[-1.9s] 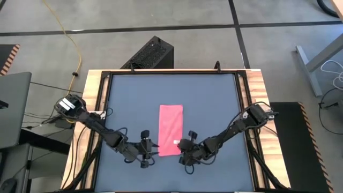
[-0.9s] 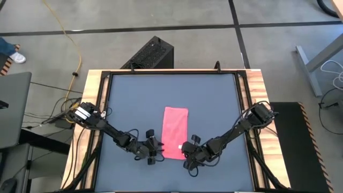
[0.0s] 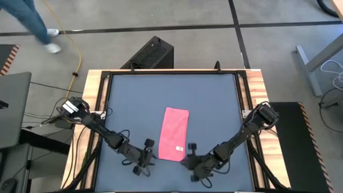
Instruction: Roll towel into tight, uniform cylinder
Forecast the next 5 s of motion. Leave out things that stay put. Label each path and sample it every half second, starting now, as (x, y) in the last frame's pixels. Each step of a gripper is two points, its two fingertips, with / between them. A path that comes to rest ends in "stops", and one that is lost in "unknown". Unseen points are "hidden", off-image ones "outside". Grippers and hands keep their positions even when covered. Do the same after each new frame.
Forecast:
robot's left gripper: (158, 159)/(156, 164) (159, 156)/(156, 163) (161, 154)/(158, 162) (161, 153)/(158, 161) (162, 151)/(161, 155) (159, 158)/(159, 159) (158, 161)/(158, 161) (153, 163)/(153, 165) (154, 164)/(151, 167) (160, 162)/(158, 164) (162, 161)/(160, 163)
robot's right gripper: (181, 165)/(180, 162) (183, 166)/(183, 163) (183, 165)/(181, 157) (184, 163)/(181, 156) (183, 158)/(182, 154) (184, 159)/(184, 159) (184, 162)/(184, 162) (179, 161)/(179, 160) stops

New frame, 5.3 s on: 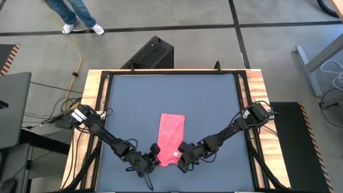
robot's left gripper: (161, 163)/(161, 163) (155, 167)/(155, 167) (157, 169)/(156, 170) (160, 165)/(155, 170) (160, 163)/(159, 164) (157, 169)/(157, 169) (157, 166)/(157, 166) (157, 168)/(155, 170) (154, 174)/(152, 177) (160, 170)/(157, 175) (163, 165)/(161, 170)

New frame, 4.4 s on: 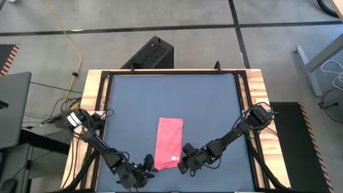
robot's left gripper: (159, 171)/(156, 176) (163, 164)/(161, 170) (163, 165)/(163, 165) (163, 166)/(163, 166) (159, 162)/(159, 162) (158, 159)/(158, 159) (157, 159)/(157, 159) (155, 159)/(155, 161) (153, 160)/(152, 161) (160, 168)/(160, 168) (162, 161)/(162, 161)
robot's right gripper: (179, 164)/(179, 164) (179, 164)/(180, 164) (179, 164)/(180, 164) (179, 165)/(180, 164) (180, 169)/(182, 164) (172, 177)/(171, 170) (172, 167)/(172, 161) (172, 167)/(172, 166) stops

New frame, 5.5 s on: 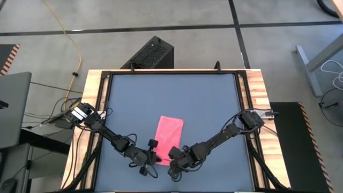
pink towel: (168, 141) (168, 141) (168, 141) (168, 141) (168, 141) (170, 148) (170, 152) stops
robot's left gripper: (161, 161)/(161, 161) (161, 162)/(161, 162) (162, 161)/(162, 161) (161, 161)/(161, 161) (160, 163)/(160, 163) (160, 165)/(160, 165) (158, 173)/(158, 173) (154, 176)/(152, 177) (156, 169)/(151, 174) (156, 168)/(154, 170) (154, 170)/(154, 170)
robot's right gripper: (172, 167)/(174, 164) (174, 173)/(175, 166) (172, 173)/(172, 165) (172, 168)/(172, 161) (175, 164)/(175, 161) (175, 169)/(175, 169) (174, 178)/(175, 177) stops

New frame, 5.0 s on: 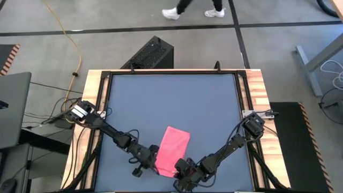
robot's left gripper: (154, 170)/(154, 170) (154, 167)/(154, 167) (154, 160)/(154, 161) (148, 164)/(147, 166) (151, 169)/(149, 172) (163, 168)/(159, 174) (164, 163)/(161, 170) (160, 168)/(160, 168) (159, 168)/(159, 168) stops
robot's right gripper: (176, 178)/(176, 178) (178, 178)/(178, 177) (178, 175)/(178, 175) (177, 175)/(178, 175) (176, 174)/(177, 173) (176, 173)/(177, 173) (177, 174)/(177, 174) (177, 176)/(178, 174) (181, 175)/(183, 172) (176, 180)/(176, 175) (171, 179)/(171, 179)

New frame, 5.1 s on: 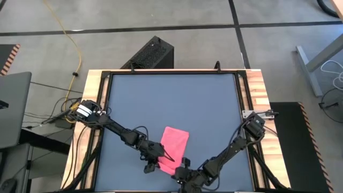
robot's left gripper: (157, 167)/(157, 167) (156, 167)/(156, 167) (156, 167)/(156, 167) (152, 166)/(152, 169) (147, 161)/(146, 163) (153, 165)/(152, 168) (158, 166)/(156, 169) (158, 164)/(154, 170) (158, 160)/(154, 167) (157, 160)/(155, 165) (156, 161)/(155, 161)
robot's right gripper: (171, 178)/(172, 178) (170, 175)/(170, 175) (171, 169)/(171, 169) stops

